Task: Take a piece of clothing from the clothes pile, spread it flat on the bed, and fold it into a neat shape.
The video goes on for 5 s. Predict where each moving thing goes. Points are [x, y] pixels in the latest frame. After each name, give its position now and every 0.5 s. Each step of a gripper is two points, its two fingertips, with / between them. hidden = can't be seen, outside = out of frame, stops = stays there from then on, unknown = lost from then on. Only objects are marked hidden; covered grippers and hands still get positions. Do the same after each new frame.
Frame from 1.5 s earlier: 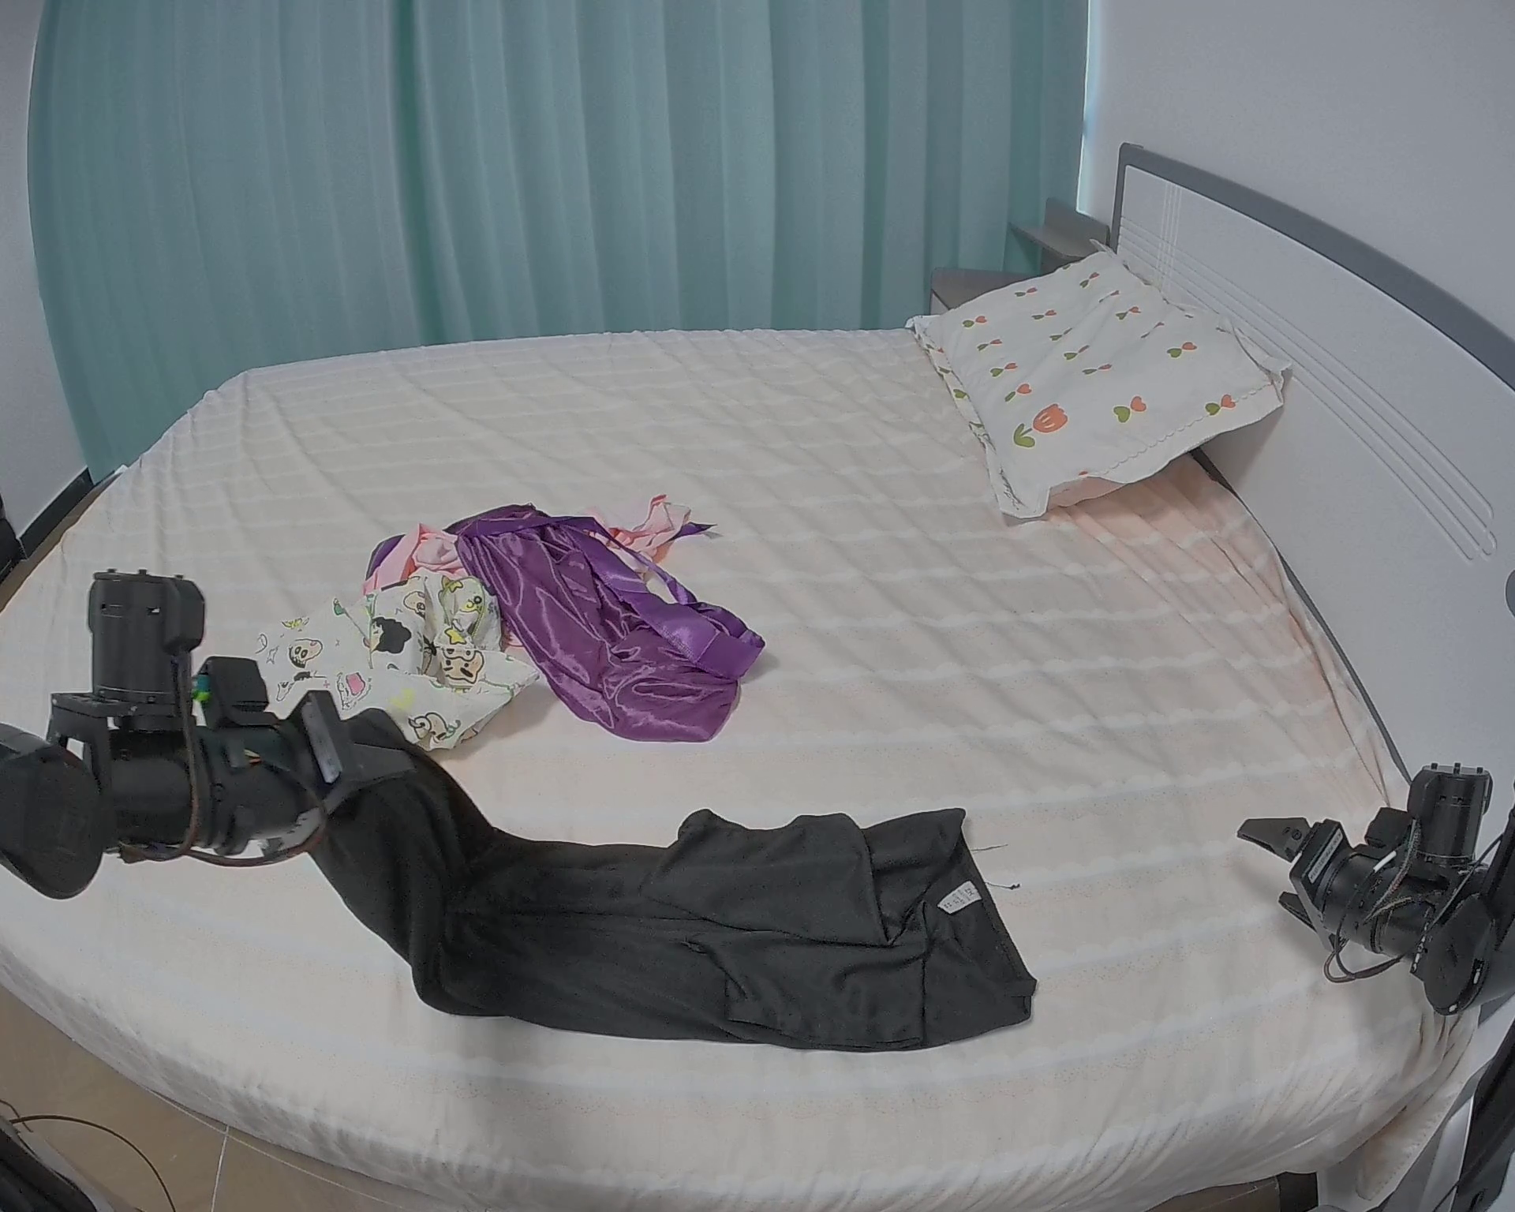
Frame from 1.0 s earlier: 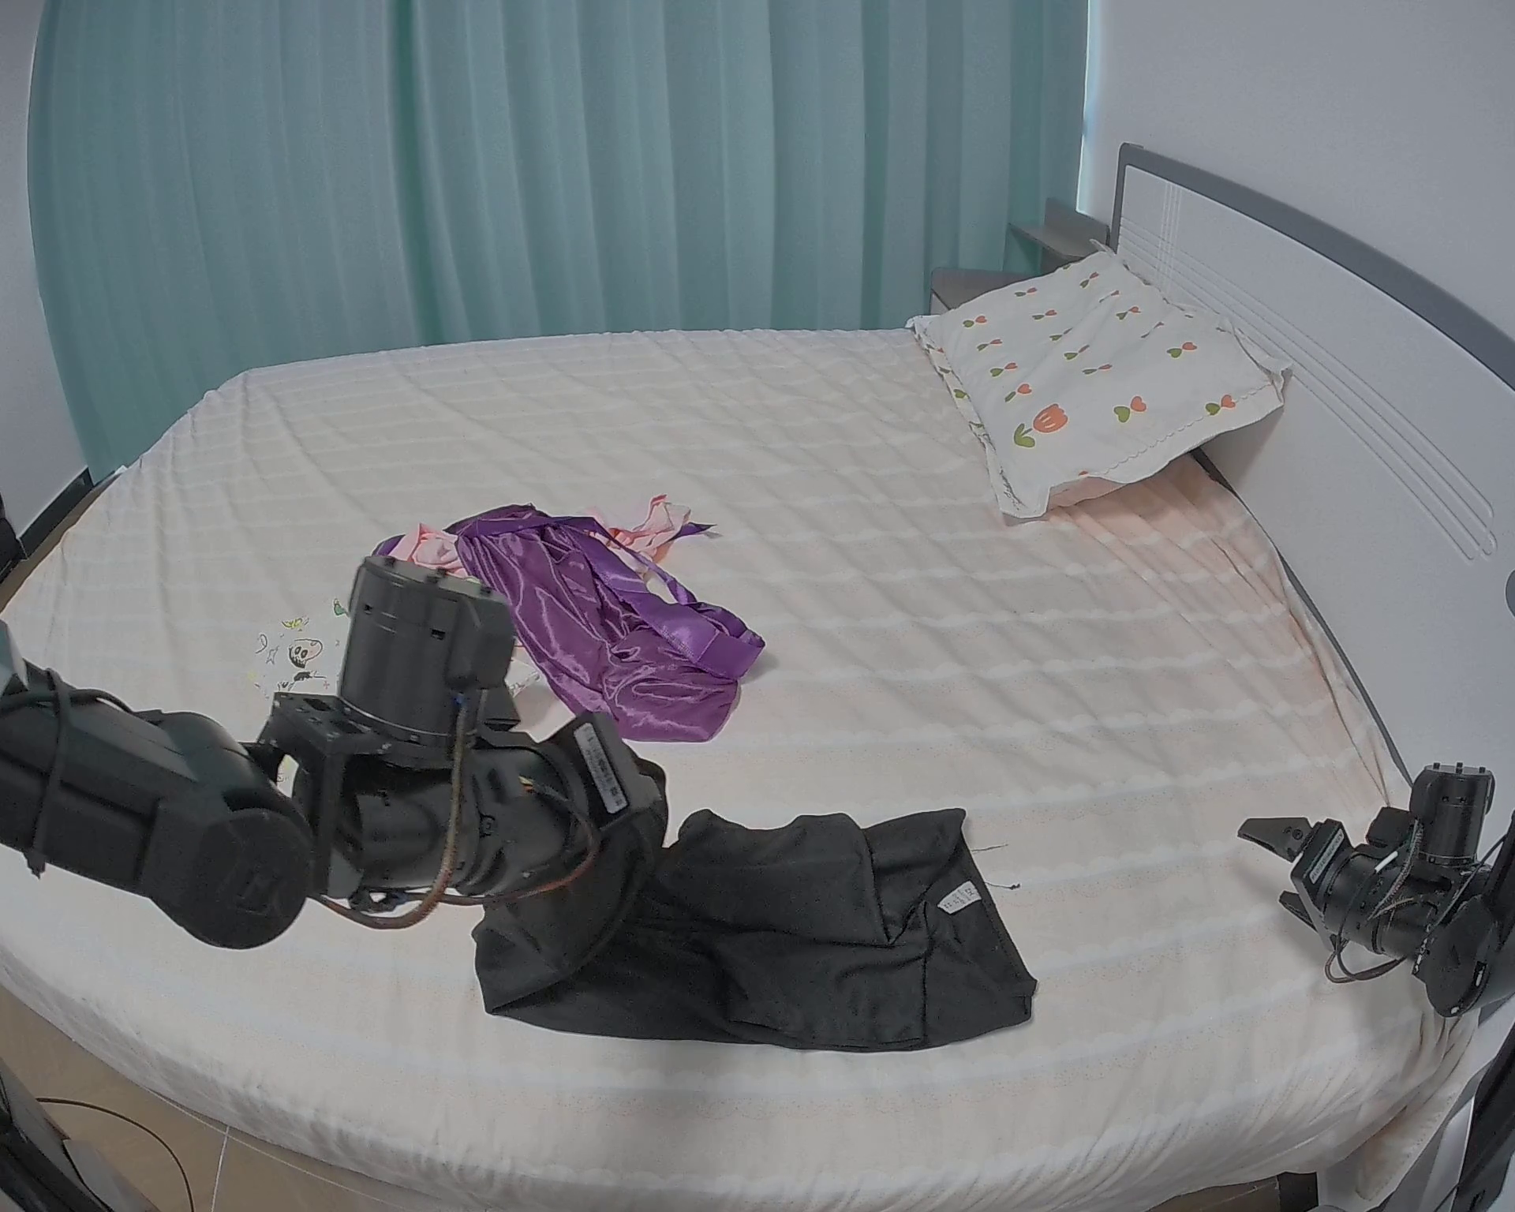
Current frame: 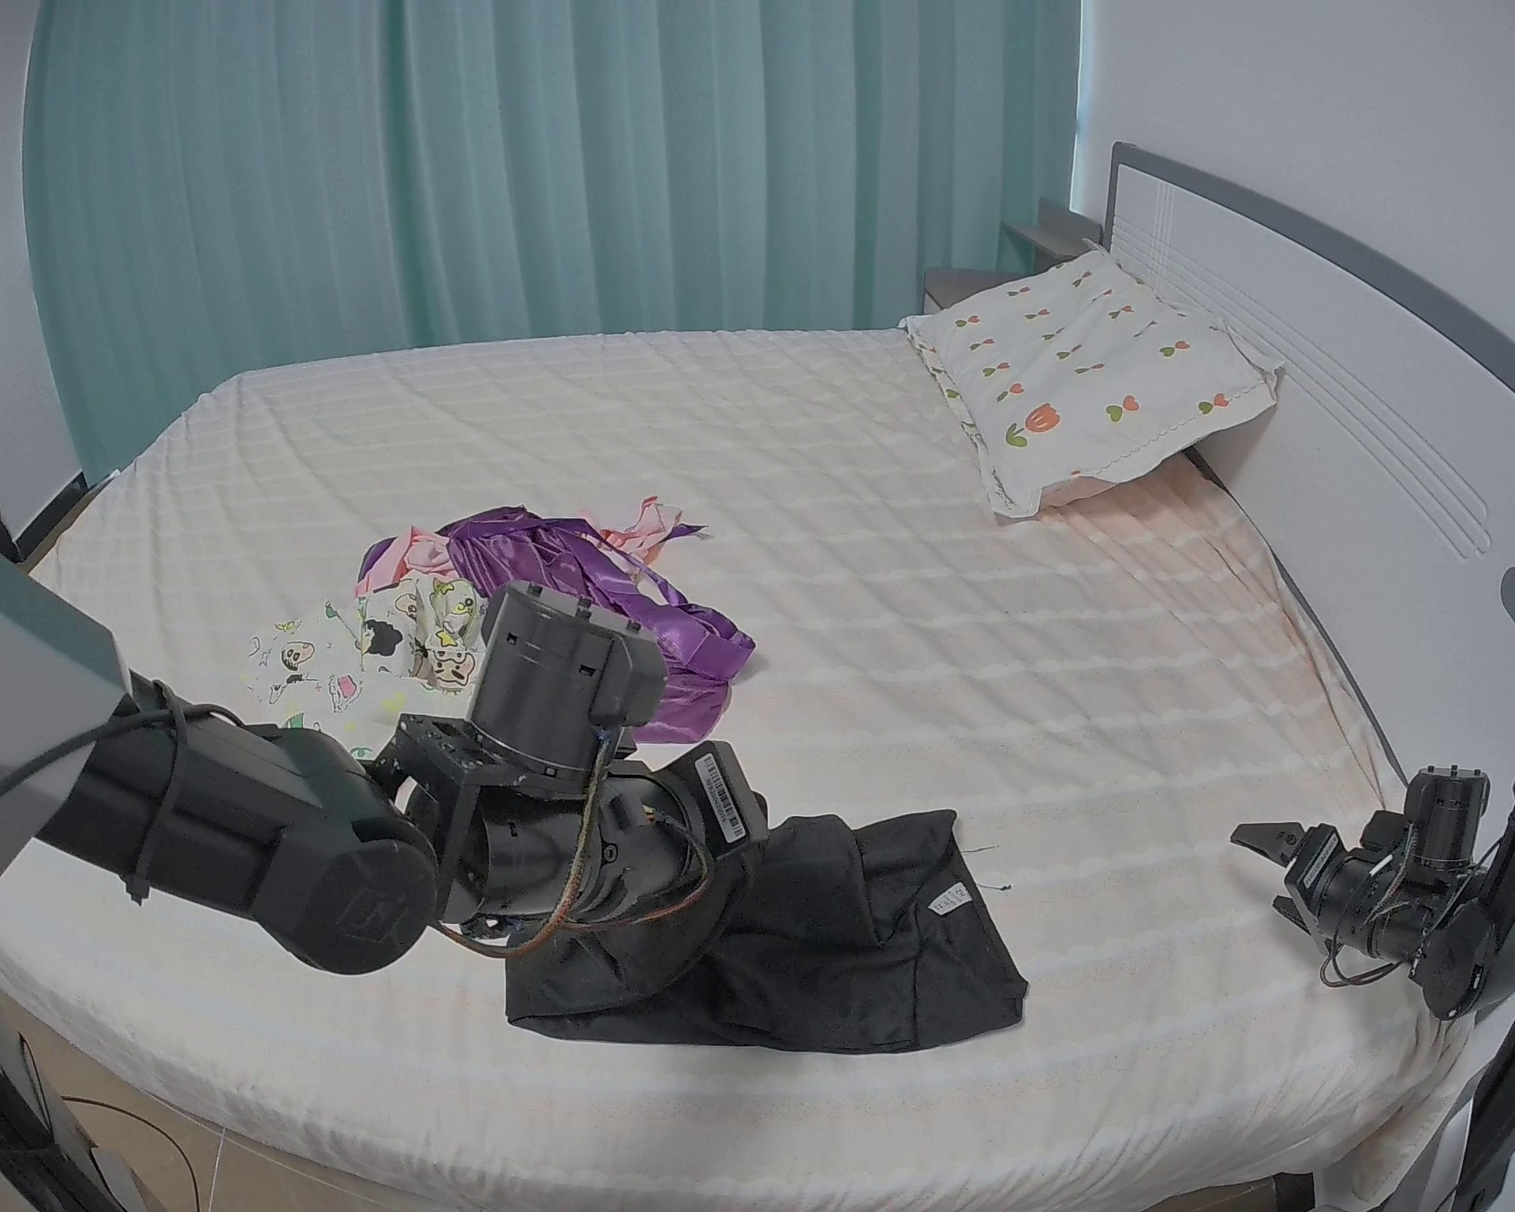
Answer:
black trousers: [760, 930] [751, 937] [743, 943] [741, 946] [741, 947] [741, 947] [741, 907] [741, 895] [829, 892] [933, 890] [975, 897]
robot's left gripper: [746, 828]/[757, 822] [760, 848]/[772, 843] [849, 863]/[860, 857] [824, 888]/[946, 824] [713, 862]/[830, 774] [563, 890]/[645, 792] [519, 914]/[587, 816] [495, 914]/[545, 811] stops
robot's right gripper: [1240, 832]/[1279, 898] [1230, 835]/[1271, 900] [1219, 840]/[1262, 903] [1216, 844]/[1259, 906] [1209, 851]/[1254, 912] [1188, 852]/[1236, 910] [1087, 845]/[1162, 887] [1040, 880]/[1125, 913] [1023, 860]/[1110, 893] [997, 868]/[1097, 884] [1059, 866]/[1098, 867]

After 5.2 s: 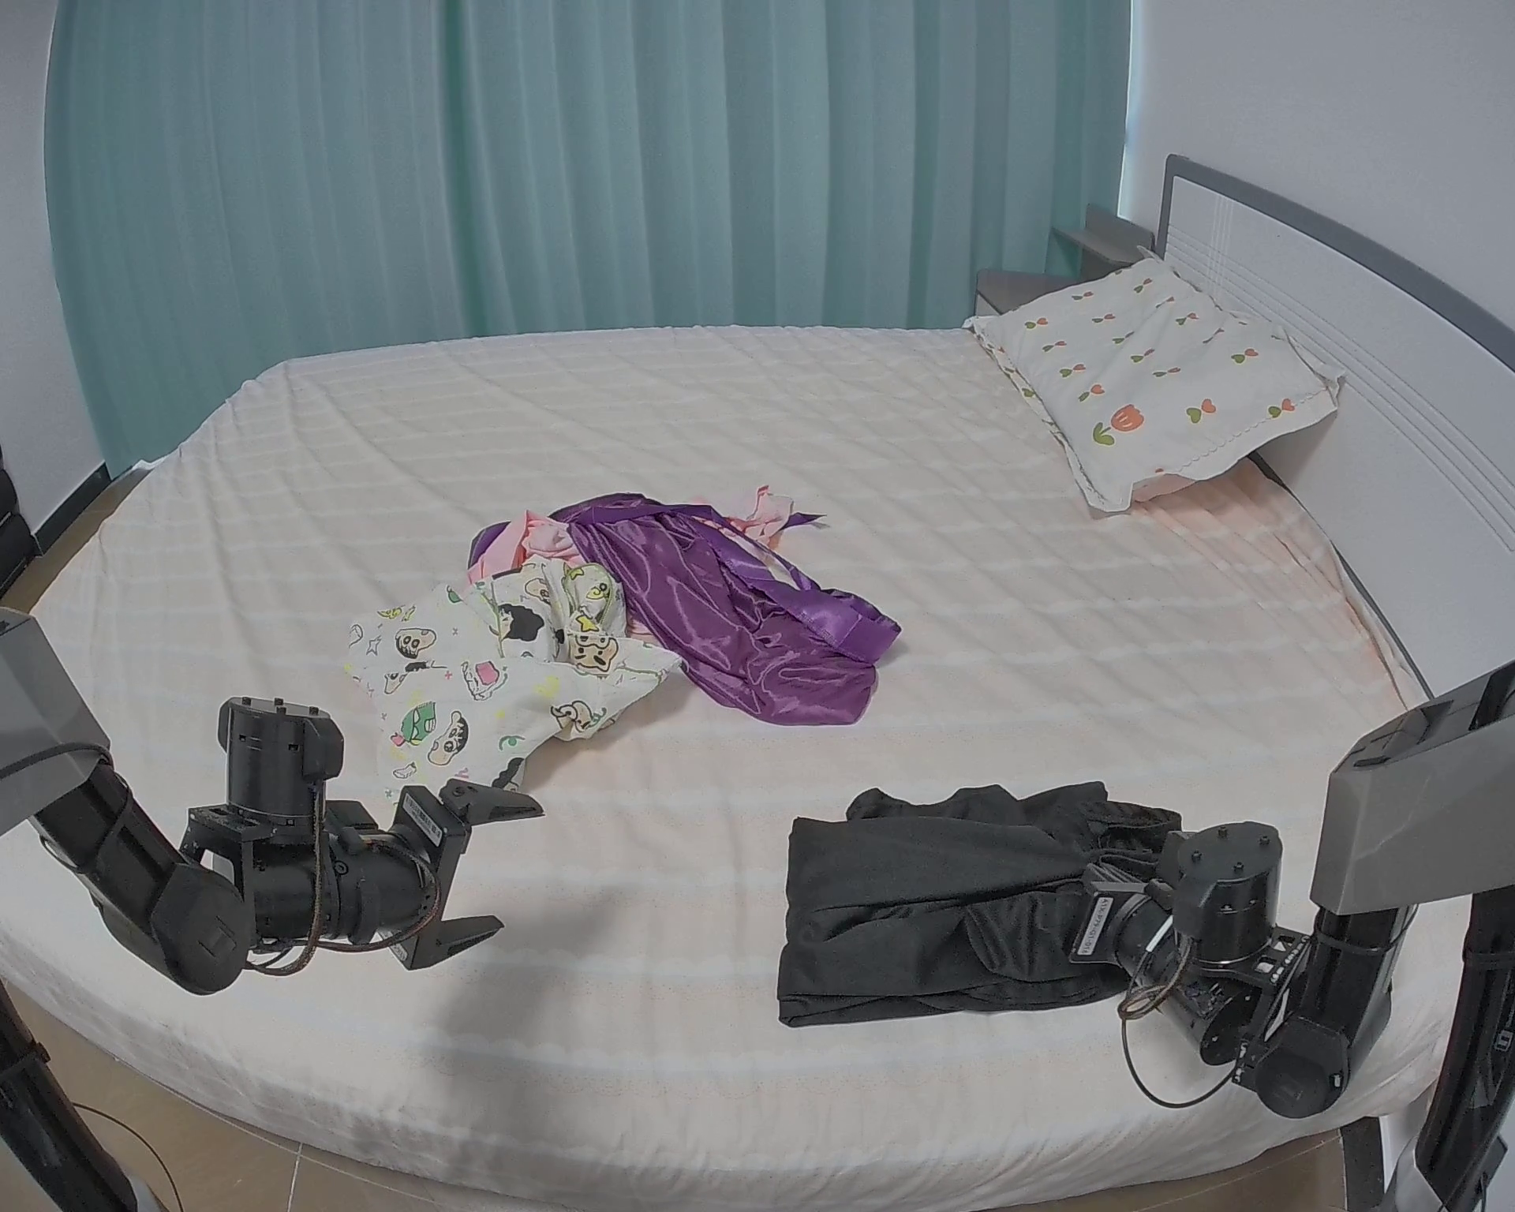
robot's right gripper: [1095, 868]/[1102, 868] [1125, 910]/[1132, 912] [1103, 889]/[1189, 914] [1142, 934]/[1231, 954] [1211, 955]/[1297, 977] [1186, 798]/[1258, 846] [1135, 823]/[1143, 828] [1174, 738]/[1178, 741] [1200, 761]/[1203, 764] [1183, 716]/[1228, 786] [1104, 727]/[1149, 790]

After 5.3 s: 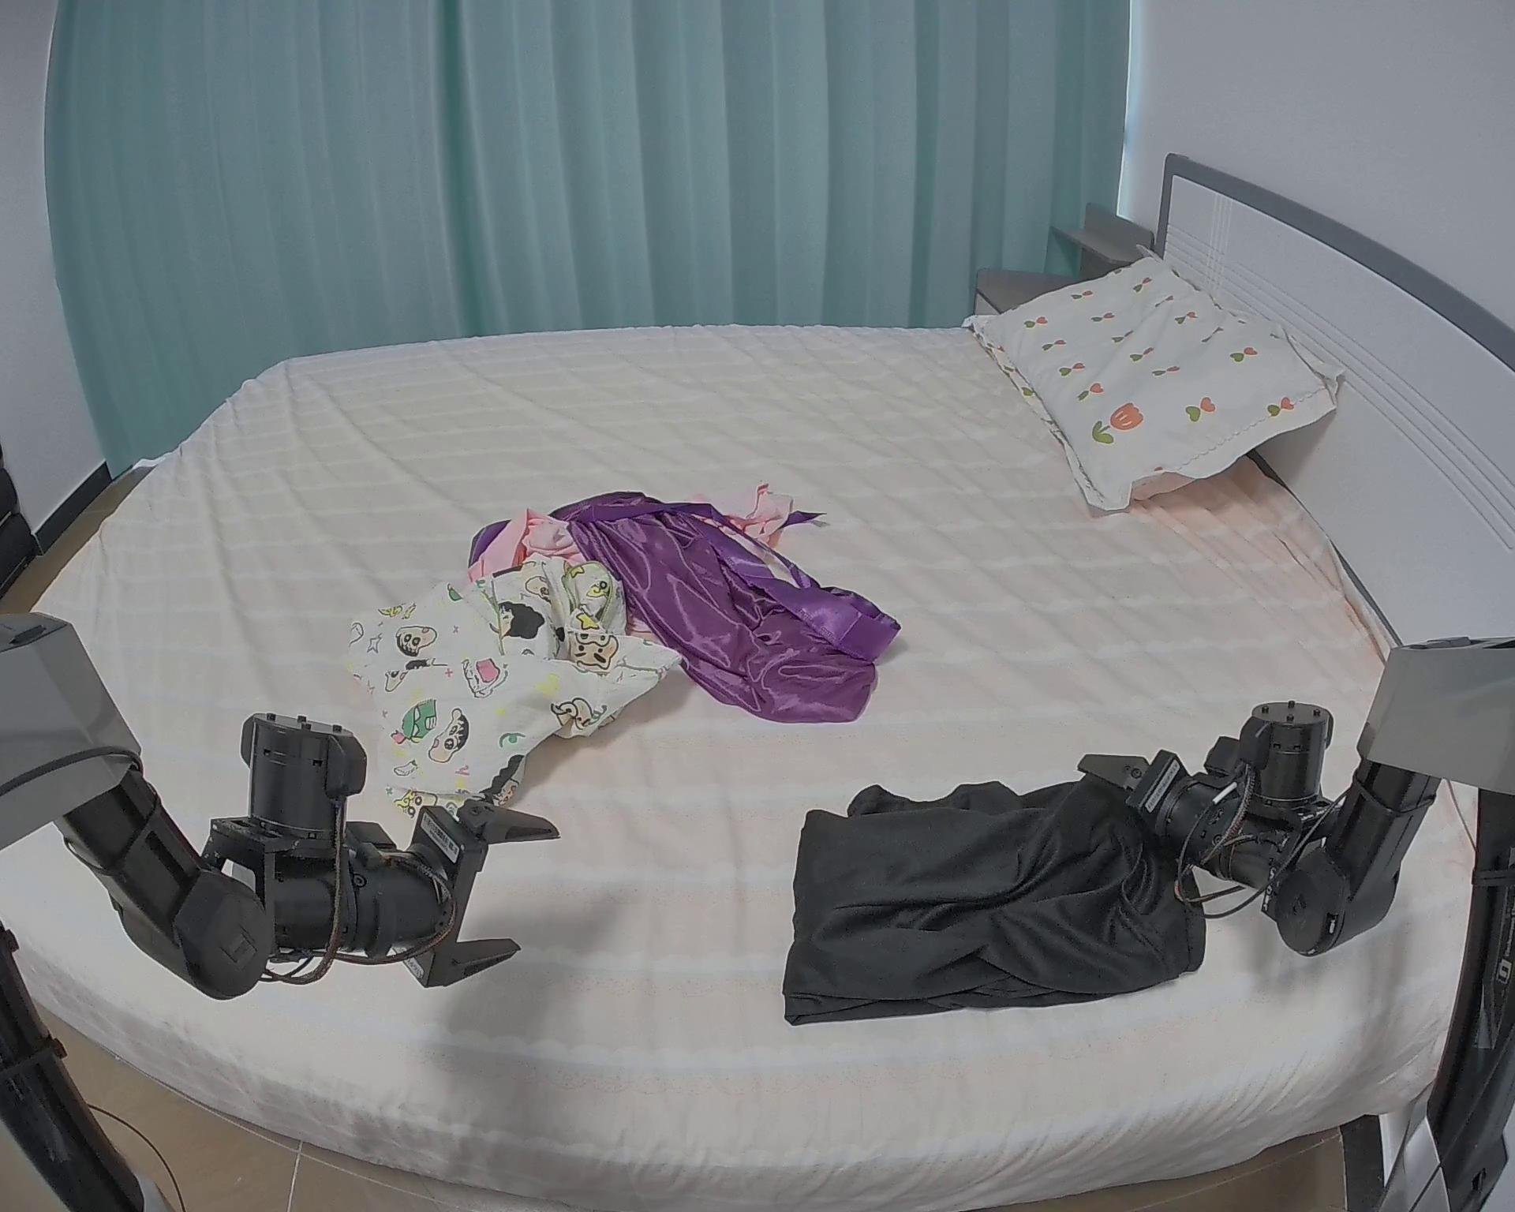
robot's left gripper: [517, 943]/[555, 832] [517, 945]/[555, 834] [517, 946]/[556, 835] [518, 944]/[556, 834] [523, 948]/[563, 838] [524, 948]/[565, 839] [525, 948]/[566, 838] [525, 948]/[566, 838] [525, 948]/[565, 839] [526, 942]/[567, 833] [556, 938]/[599, 829]
robot's right gripper: [1087, 760]/[1124, 808] [1134, 788]/[1136, 792] [1183, 774]/[1185, 778] [1172, 741]/[1206, 812] [1139, 800]/[1183, 863] [1135, 866]/[1189, 912] [1179, 918]/[1182, 919] [1211, 931]/[1214, 932] [1187, 936]/[1244, 955] [1195, 793]/[1234, 853] [1165, 770]/[1197, 834]

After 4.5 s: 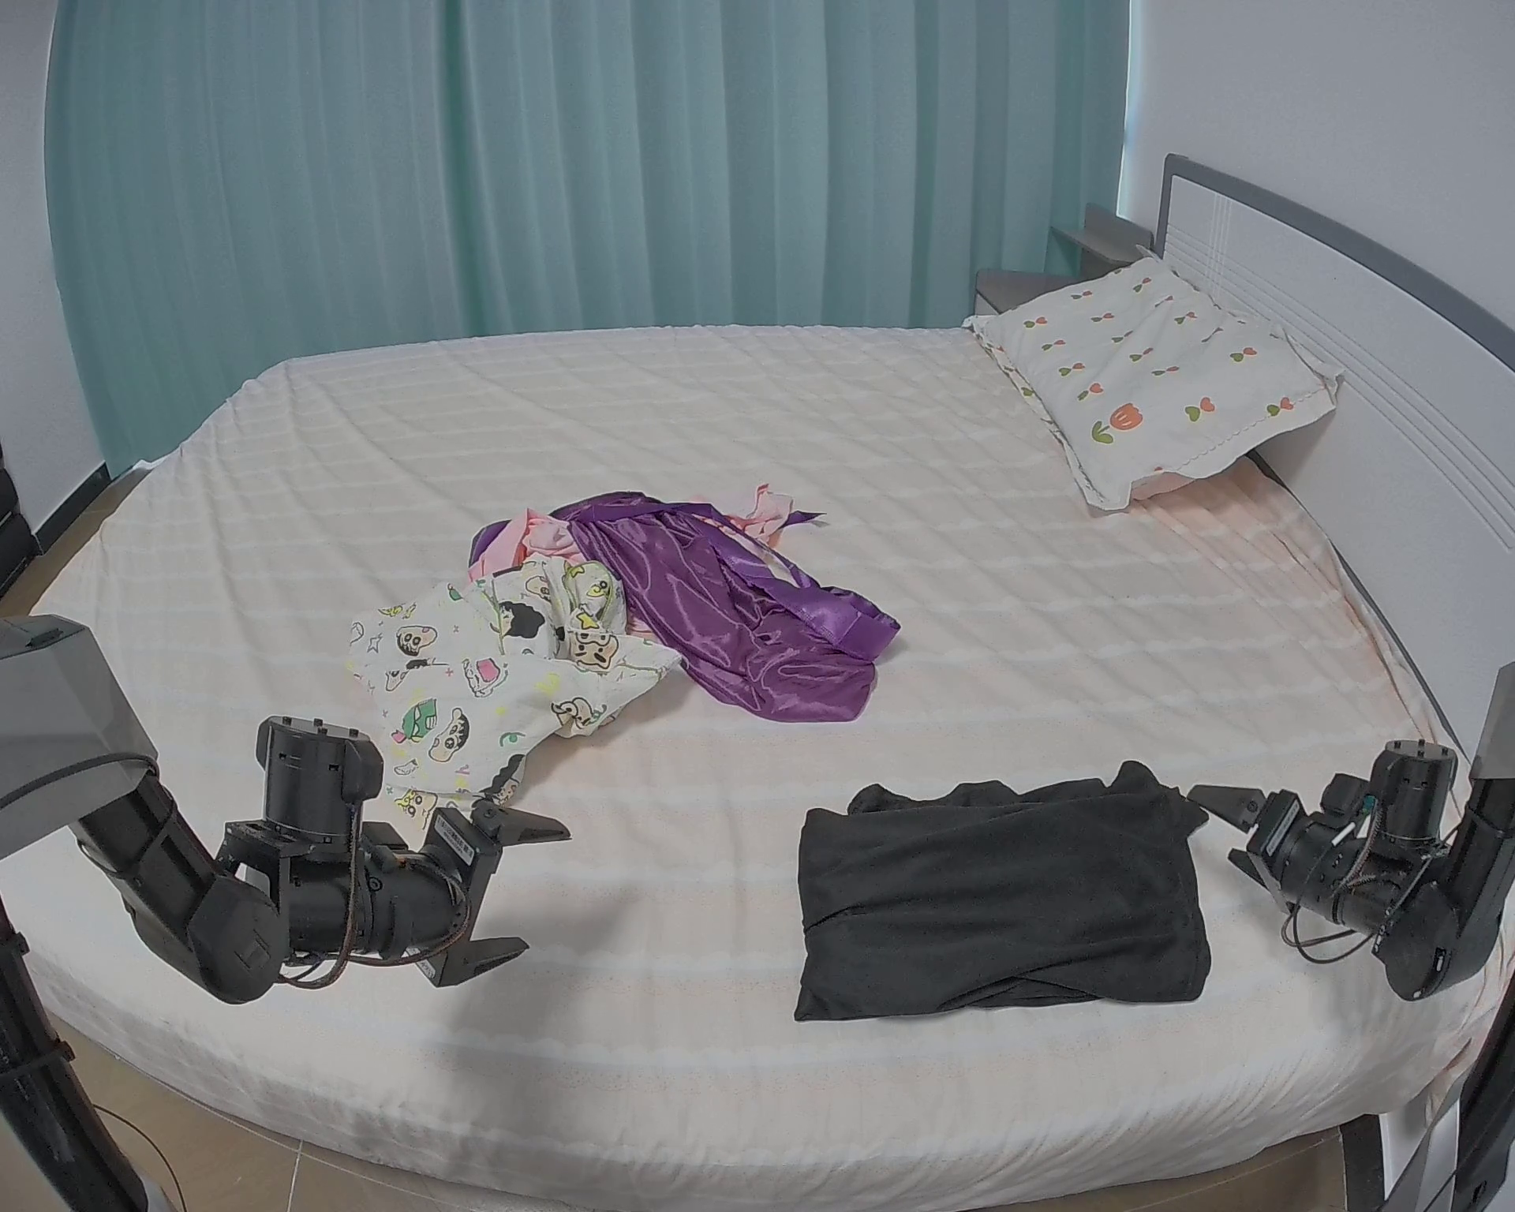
black trousers: [1004, 897] [978, 904] [953, 912] [938, 915] [940, 914] [942, 912] [934, 913] [921, 915] [907, 918] stops
robot's left gripper: [526, 942]/[567, 833] [556, 938]/[599, 829] [561, 943]/[604, 834] [561, 943]/[605, 836] [561, 944]/[605, 837] [561, 944]/[606, 837] [562, 944]/[606, 837] [566, 944]/[611, 837] [603, 897]/[659, 796] [651, 879]/[734, 811] [708, 837]/[726, 822]
robot's right gripper: [1195, 793]/[1234, 853] [1165, 770]/[1197, 834] [1145, 718]/[1174, 783] [1076, 743]/[1110, 804] [1075, 771]/[1103, 818] [1105, 782]/[1107, 785] [1116, 774]/[1118, 778] [1124, 762]/[1158, 825] [1130, 848]/[1173, 908] [1110, 901]/[1160, 955] [1107, 908]/[1157, 962]

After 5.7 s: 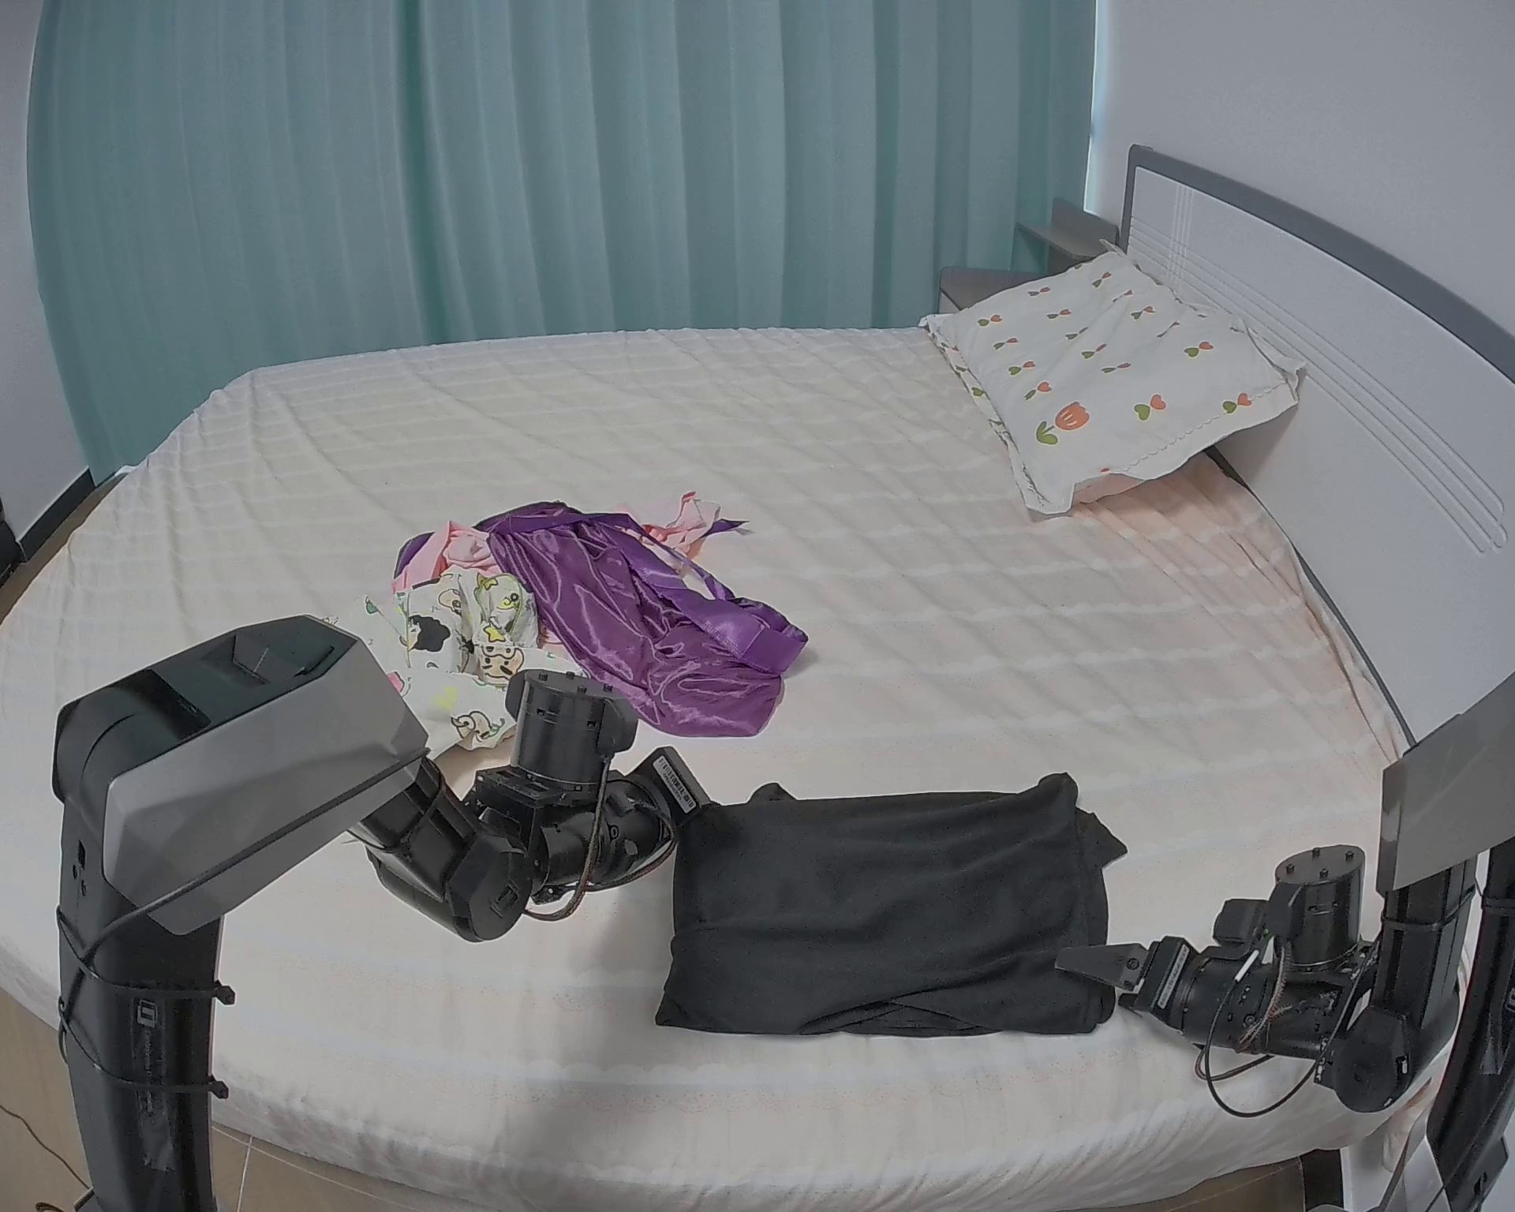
robot's left gripper: [694, 803]/[700, 798] [692, 804]/[697, 799] [682, 797]/[688, 792] [647, 833]/[727, 766] [653, 911]/[733, 849] [682, 956]/[765, 912] [698, 983]/[705, 980] [696, 994]/[703, 991] [693, 992]/[700, 989] [676, 995]/[714, 975] [654, 938]/[742, 882]
robot's right gripper: [1065, 954]/[1124, 997] [1072, 999]/[1081, 1004] [1086, 1007]/[1091, 1009] [1056, 970]/[1116, 1008] [1088, 921]/[1146, 970] [1099, 913]/[1155, 964] [1109, 810]/[1159, 869] [1027, 755]/[1087, 802] [1053, 776]/[1056, 779] [1053, 750]/[1083, 784] [1098, 768]/[1147, 829]

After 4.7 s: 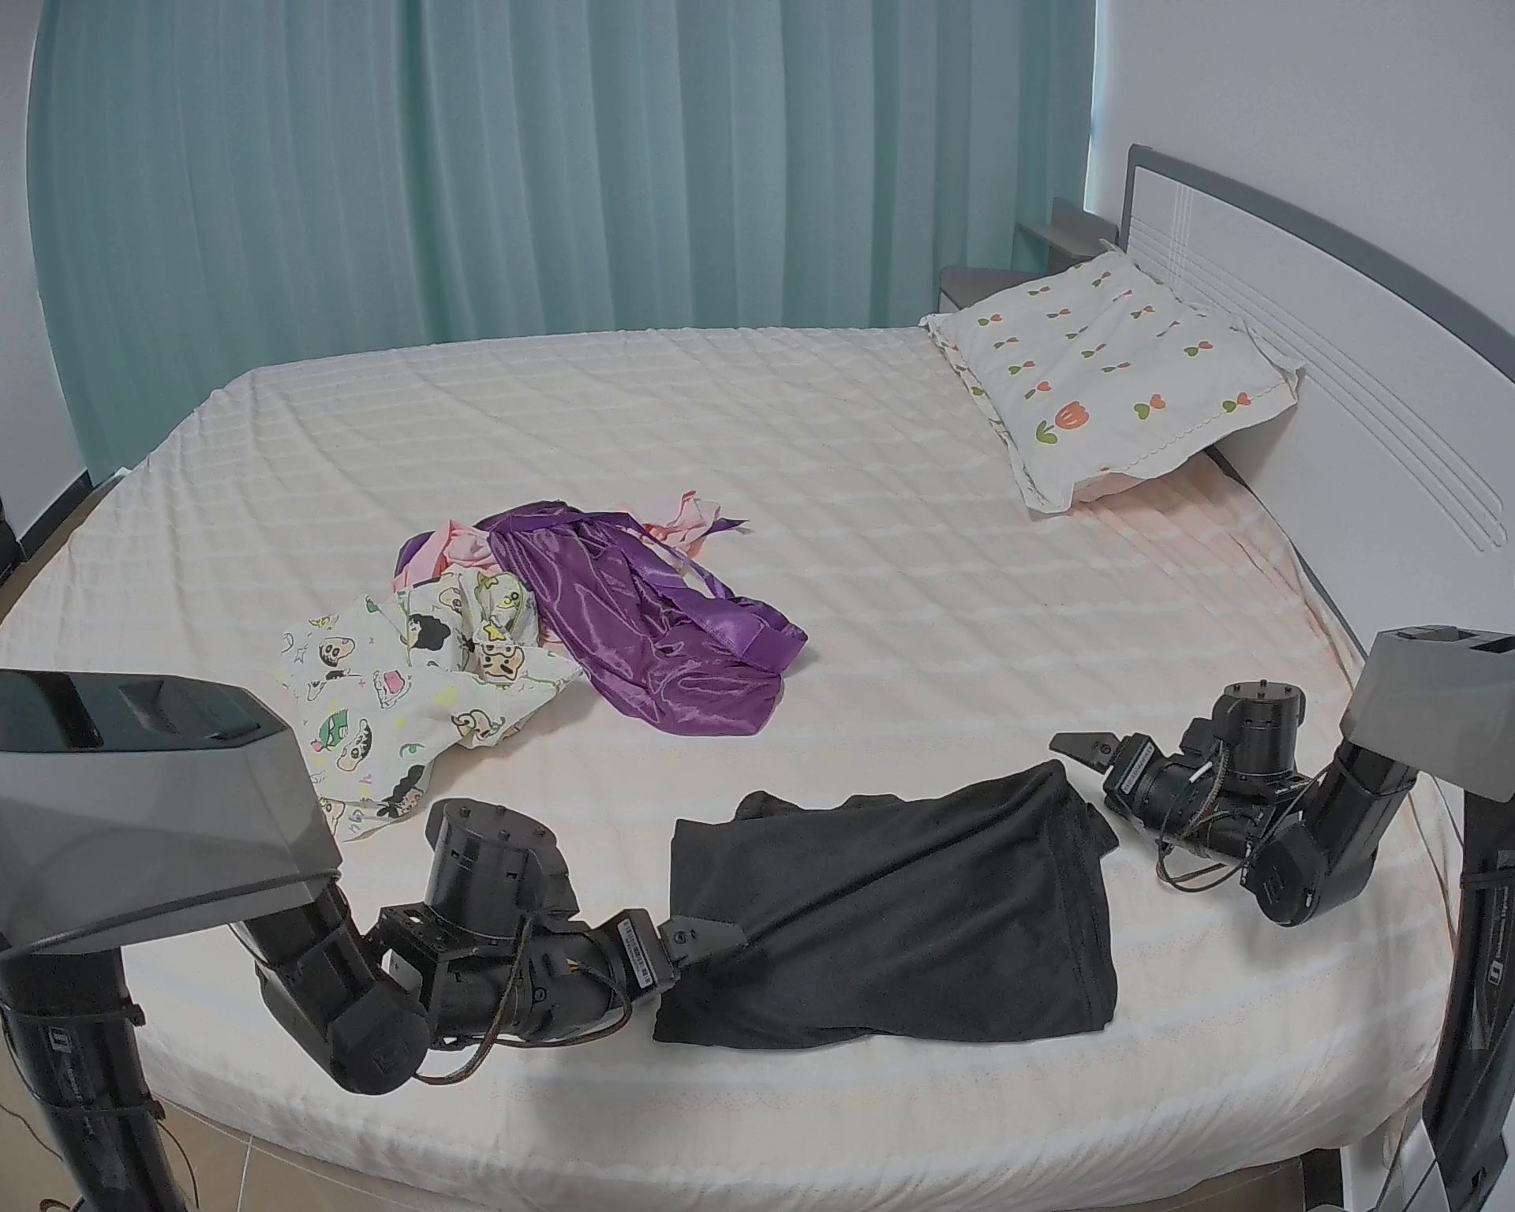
black trousers: [895, 914] [895, 914] [895, 914] [895, 914] [892, 915] [872, 917] [837, 925] [805, 942] [786, 956] [774, 973] [772, 978]
robot's left gripper: [652, 988]/[741, 939] [668, 912]/[754, 856] [681, 925]/[768, 875] [667, 933]/[756, 883] [717, 916]/[749, 898] [678, 909]/[686, 904] [636, 907]/[643, 902] [595, 918]/[602, 913] [574, 937]/[581, 932] [558, 941]/[565, 936] [542, 962]/[576, 936]
robot's right gripper: [1061, 740]/[1111, 797] [1124, 815]/[1171, 882] [1131, 835]/[1178, 904] [1130, 835]/[1176, 902] [1126, 843]/[1173, 910] [1131, 849]/[1178, 917] [1132, 854]/[1178, 921] [1133, 849]/[1178, 916] [1131, 859]/[1177, 925] stops

